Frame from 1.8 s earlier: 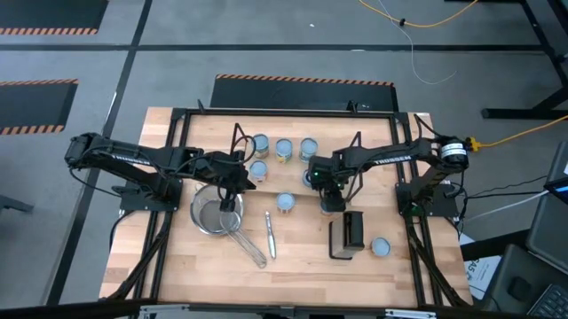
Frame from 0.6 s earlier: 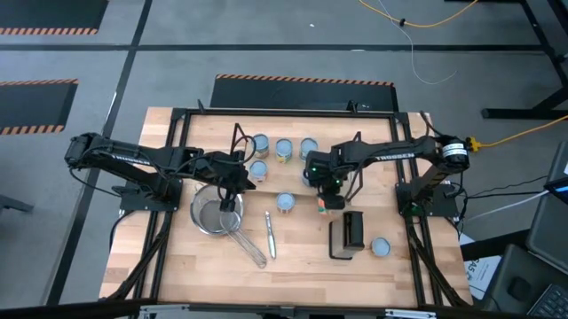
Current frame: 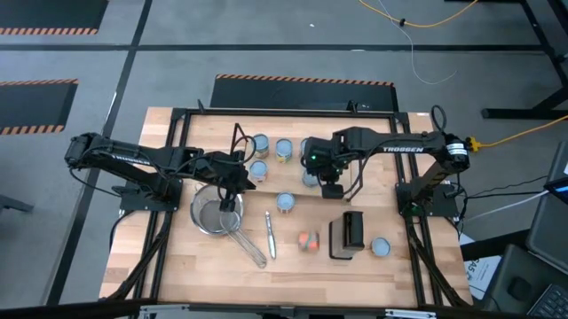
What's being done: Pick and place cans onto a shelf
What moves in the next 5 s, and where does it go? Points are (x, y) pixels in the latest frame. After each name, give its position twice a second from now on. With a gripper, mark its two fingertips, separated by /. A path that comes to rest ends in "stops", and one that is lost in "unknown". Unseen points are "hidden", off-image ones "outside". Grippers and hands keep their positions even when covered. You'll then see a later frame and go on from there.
orange and green can: (309, 241) (289, 270) (267, 295) (252, 299) (250, 300) (250, 300) (249, 300) (251, 299) (257, 296) (258, 285) (260, 283)
robot's left gripper: (256, 187)/(256, 188) (256, 188)/(256, 189) (249, 204)/(249, 205) (217, 298)/(217, 299) (227, 315)/(228, 316) (234, 305)/(235, 311) (238, 302)/(239, 308) (240, 300)/(241, 306) (247, 295)/(248, 301) (252, 292)/(252, 293) (253, 293)/(253, 293)
robot's right gripper: (321, 179)/(321, 179) (316, 196)/(316, 196) (304, 214)/(304, 213) stops

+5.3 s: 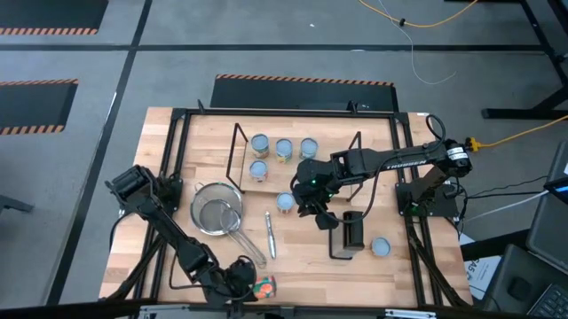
orange and green can: (264, 287) (279, 272) (290, 254) (288, 248) (287, 241) (284, 236) (281, 235) (281, 234) stops
robot's left gripper: (258, 299)/(258, 299) (272, 284)/(272, 284) (285, 264)/(285, 264) (289, 256)/(289, 256) (284, 249)/(284, 249) (280, 247)/(280, 247) (278, 245)/(278, 245) (279, 240)/(280, 242) (278, 238)/(280, 242) (275, 237)/(276, 242) (273, 237)/(274, 242)
robot's right gripper: (301, 218)/(299, 214) (300, 218)/(298, 214) (319, 225)/(317, 222) (312, 235)/(310, 232) (301, 232)/(299, 229) (295, 236)/(293, 233) (291, 235)/(289, 232) (292, 235)/(290, 232) (293, 233)/(291, 230) (292, 227)/(290, 224) (286, 223)/(285, 220)

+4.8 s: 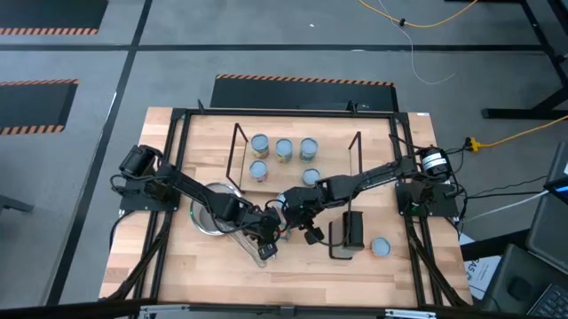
robot's left gripper: (273, 237)/(275, 241) (273, 236)/(274, 240) (273, 233)/(274, 237) (273, 234)/(274, 238) (273, 233)/(275, 237) (273, 233)/(275, 237) (279, 234)/(281, 238) (282, 228)/(284, 232) (284, 228)/(286, 232) (274, 222)/(275, 226) (243, 205)/(244, 211)

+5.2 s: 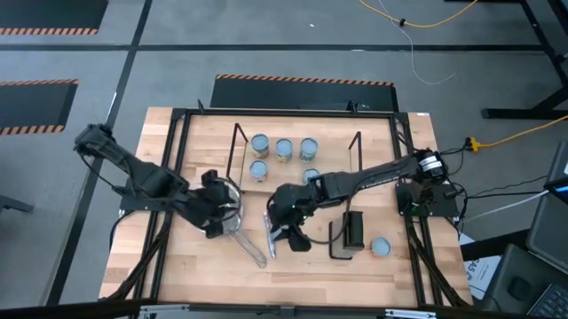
orange and green can: (279, 229) (279, 232) (279, 233) (279, 234) (278, 233) (290, 228) (319, 184) (330, 159) stops
robot's right gripper: (274, 242)/(272, 234) (272, 243)/(271, 235) (277, 242)/(277, 235) (277, 242)/(277, 236) (279, 240)/(279, 240) (291, 235)/(291, 235) (324, 192)/(324, 192) (338, 162)/(338, 161) (335, 160)/(334, 159) (337, 164)/(337, 163) (338, 163)/(337, 161)

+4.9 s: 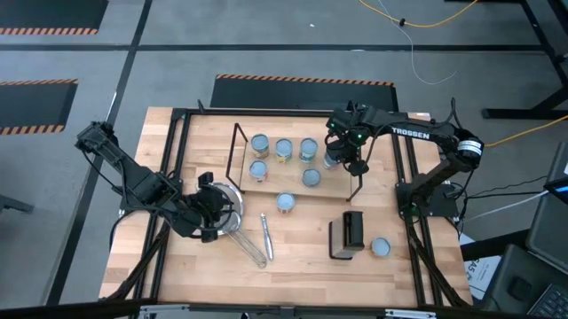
robot's right gripper: (338, 163)/(337, 161) (336, 164)/(335, 161) (328, 153)/(328, 149) (327, 152)/(328, 150) (325, 157)/(326, 155) (323, 159)/(325, 157) (322, 163)/(324, 161) (324, 162)/(325, 162) (330, 164)/(330, 164) (332, 160)/(332, 159) (331, 162)/(332, 158)

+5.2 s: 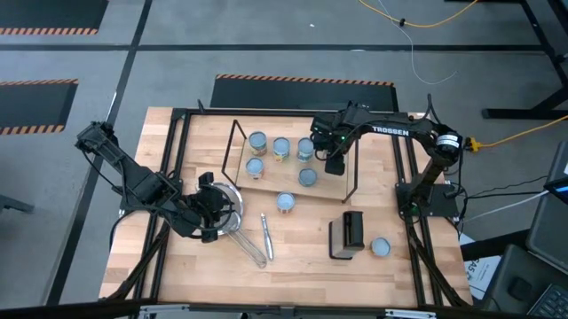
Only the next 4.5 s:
can with pale label: (285, 203) (285, 203) (285, 203) (285, 203) (285, 203) (285, 203) (286, 203) (287, 204) (283, 219) (277, 241)
robot's left gripper: (235, 204)/(236, 210) (238, 206)/(238, 212) (253, 195)/(254, 200) (269, 193)/(271, 199) (283, 212)/(283, 217) (286, 208)/(286, 213) (286, 207)/(286, 211) (283, 210)/(283, 211) (282, 228)/(282, 228) (262, 255)/(262, 255)
robot's right gripper: (331, 163)/(332, 157) (332, 164)/(333, 157) (316, 186)/(315, 178) (304, 214)/(301, 205) (305, 218)/(302, 209) (305, 218)/(302, 209) (306, 218)/(303, 209) (307, 218)/(304, 209) (309, 218)/(306, 209) (293, 237)/(287, 229)

